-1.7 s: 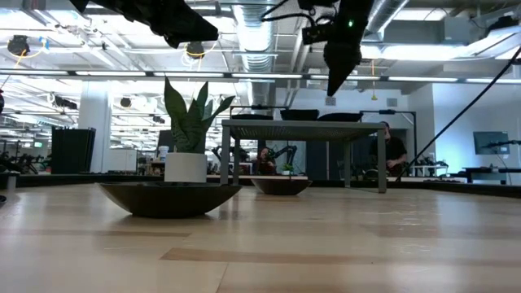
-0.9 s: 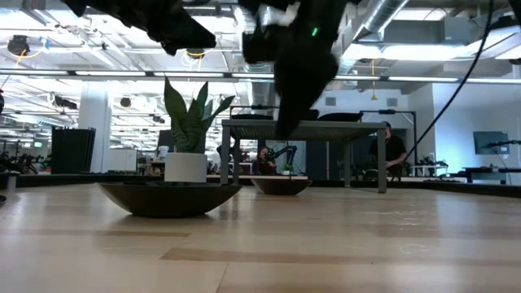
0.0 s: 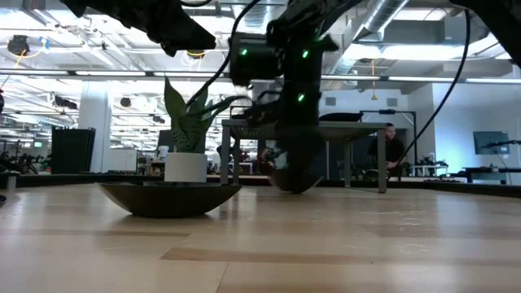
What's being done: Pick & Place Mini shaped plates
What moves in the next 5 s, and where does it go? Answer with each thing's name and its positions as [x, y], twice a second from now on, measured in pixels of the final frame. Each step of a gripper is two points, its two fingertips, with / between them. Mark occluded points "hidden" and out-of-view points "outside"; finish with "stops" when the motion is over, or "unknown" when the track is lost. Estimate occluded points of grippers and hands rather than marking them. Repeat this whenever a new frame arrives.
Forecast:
black rounded mini plate: [295, 180] [335, 85] [344, 79] [341, 97] hidden hidden hidden hidden hidden hidden hidden
robot's left gripper: [215, 46]/[214, 42] [215, 46]/[214, 41] [215, 44]/[215, 40] [216, 44]/[215, 39] [216, 44]/[215, 39] [216, 44]/[215, 39] [216, 44]/[215, 39] [217, 41]/[216, 37] [220, 33]/[219, 27] [225, 9]/[225, 3] [226, 9]/[225, 3]
robot's right gripper: [293, 185]/[293, 184] [333, 84]/[333, 84] [341, 76]/[341, 76] [340, 97]/[340, 97] [341, 100]/[341, 98] [345, 93]/[345, 93] [443, 54]/[441, 67] outside outside outside outside

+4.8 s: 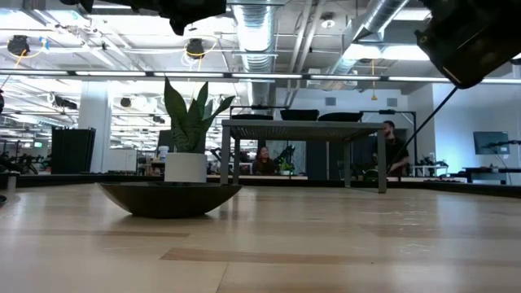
black leaf-shaped mini plate: hidden hidden hidden hidden hidden [351, 122] [348, 112] [346, 102] [344, 102] [343, 109] [342, 111]
robot's right gripper: outside outside outside outside outside [324, 76]/[324, 77] [336, 83]/[336, 83] [334, 88]/[334, 88] [326, 94]/[326, 94] [323, 93]/[328, 94] [324, 89]/[328, 90]

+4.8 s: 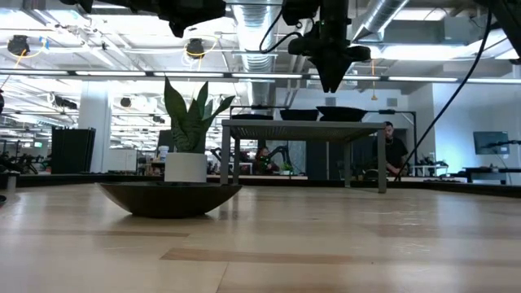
robot's left gripper: [225, 12]/[225, 6] [225, 13]/[225, 7] [225, 13]/[225, 7] [225, 13]/[225, 7] [225, 13]/[225, 7] [225, 13]/[225, 7] [225, 13]/[225, 7] [225, 13]/[225, 7] outside [233, 24]/[220, 8] [158, 158]/[130, 153]
robot's right gripper: [326, 93]/[332, 94] [321, 97]/[321, 97] [326, 112]/[326, 112] [328, 111]/[328, 111] [351, 54]/[351, 54] [349, 94]/[349, 94] [347, 125]/[347, 125] [336, 73]/[336, 73] [371, 83]/[371, 83] [340, 82]/[340, 82] [294, 86]/[292, 92]

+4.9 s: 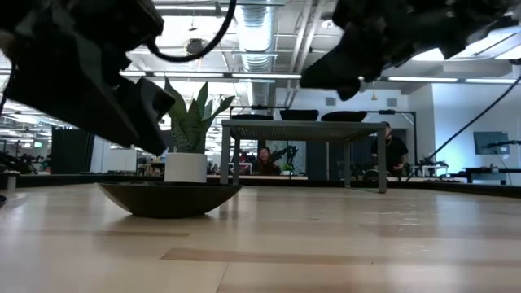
black leaf-shaped mini plate: [169, 199] [160, 188] [155, 201] [165, 183] [181, 150] [218, 131] [230, 138] [241, 145] [276, 126] [325, 89] [353, 82]
robot's left gripper: [159, 144]/[129, 134] [139, 195]/[113, 197] [108, 162]/[71, 160] [129, 197]/[110, 203] [143, 129]/[143, 129] [192, 113]/[191, 113] [201, 105]/[200, 105] [214, 114]/[212, 114] [233, 104]/[226, 107] [244, 103]/[242, 105] [247, 113]/[246, 115]
robot's right gripper: [304, 77]/[302, 82] [280, 125]/[279, 130] [283, 132]/[282, 136] [278, 122]/[277, 128] [277, 72]/[267, 80] [262, 82]/[251, 90] [257, 106]/[249, 113] [258, 116]/[257, 116] [266, 138]/[266, 138] [338, 58]/[338, 58] [347, 79]/[347, 79]

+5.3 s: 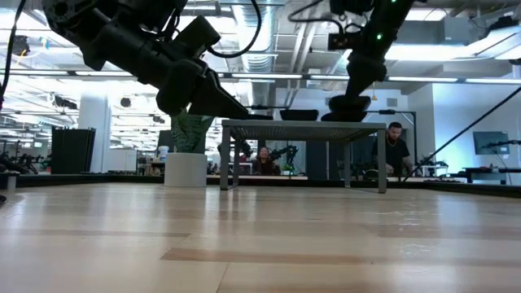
black leaf-shaped mini plate: [349, 104] [342, 110] [347, 115] stops
black leaf-shaped mini plate: hidden hidden hidden hidden hidden hidden hidden [168, 129] [255, 101] [277, 68] [281, 68]
robot's left gripper: [247, 113]/[246, 115] [247, 113]/[246, 115] [247, 106]/[244, 107] [215, 39]/[200, 19] [30, 150]/outside outside outside [200, 129]/[199, 129] [261, 121]/[262, 121] [278, 80]/[278, 79] [273, 87]/[273, 86]
robot's right gripper: [344, 102]/[344, 102] [336, 94]/[336, 92] [352, 85]/[351, 85] [342, 96]/[339, 98] [327, 58]/[321, 62] [327, 59]/[322, 63] [310, 35]/[304, 40] outside/[300, 10] [318, 32]/[305, 39] [318, 35]/[306, 41] [318, 45]/[306, 46]

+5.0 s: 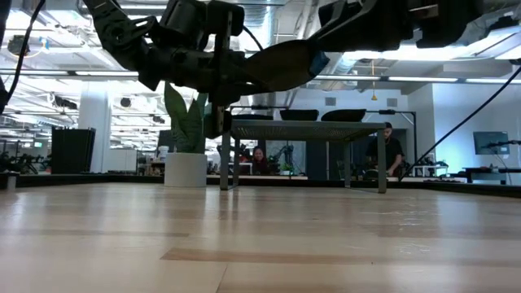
black leaf-shaped mini plate: [281, 68] [286, 70] [305, 88] [343, 98] [343, 79] [347, 107] hidden hidden hidden hidden hidden
robot's left gripper: [273, 87]/[273, 86] [274, 90]/[274, 88] [277, 91]/[279, 83] [267, 26]/[265, 18] outside [221, 3]/outside [221, 3]/outside [221, 3]/outside outside outside [144, 32]/[142, 29]
robot's right gripper: [318, 45]/[306, 46] [308, 59]/[306, 59] [318, 73]/[318, 73] [341, 90]/[341, 90] [331, 74]/[331, 73] [337, 104]/[339, 103] [332, 100]/[334, 100] [344, 102]/[344, 102] [357, 29]/[357, 29] [400, 41]/[400, 42] [405, 77]/[405, 77]

